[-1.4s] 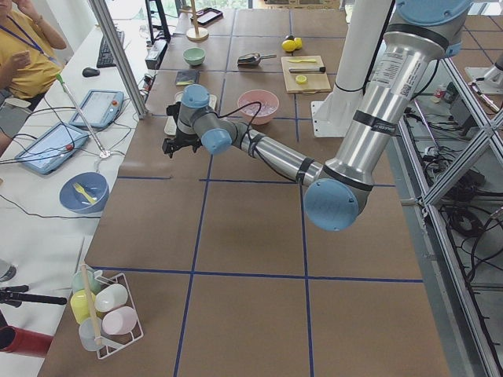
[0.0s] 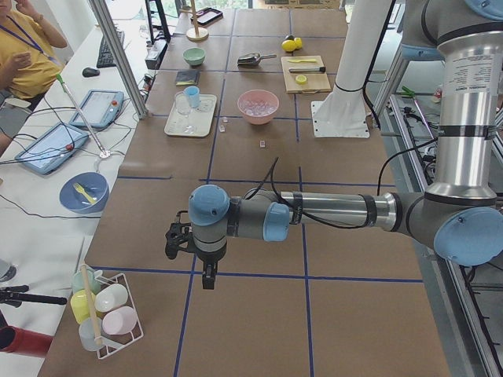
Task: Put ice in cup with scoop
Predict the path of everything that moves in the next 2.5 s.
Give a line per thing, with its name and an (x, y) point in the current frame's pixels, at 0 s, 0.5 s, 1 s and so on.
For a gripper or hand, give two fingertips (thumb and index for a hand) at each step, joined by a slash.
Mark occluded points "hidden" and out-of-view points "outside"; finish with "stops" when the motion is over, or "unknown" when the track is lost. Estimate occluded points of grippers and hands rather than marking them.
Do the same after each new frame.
human hand on the left: (27, 53)/(31, 57) (27, 53)/(31, 57) (27, 53)/(31, 57) (28, 50)/(32, 54) (30, 45)/(34, 50) (32, 40)/(37, 46)
human hand on the right: (17, 6)/(13, 1) (16, 4)/(12, 0) (16, 4)/(12, 0) (24, 13)/(21, 11) (34, 26)/(33, 28) (44, 39)/(46, 44)
robot's left gripper: (210, 283)/(214, 253) (209, 280)/(214, 250) (211, 281)/(215, 252) (218, 279)/(221, 250) stops

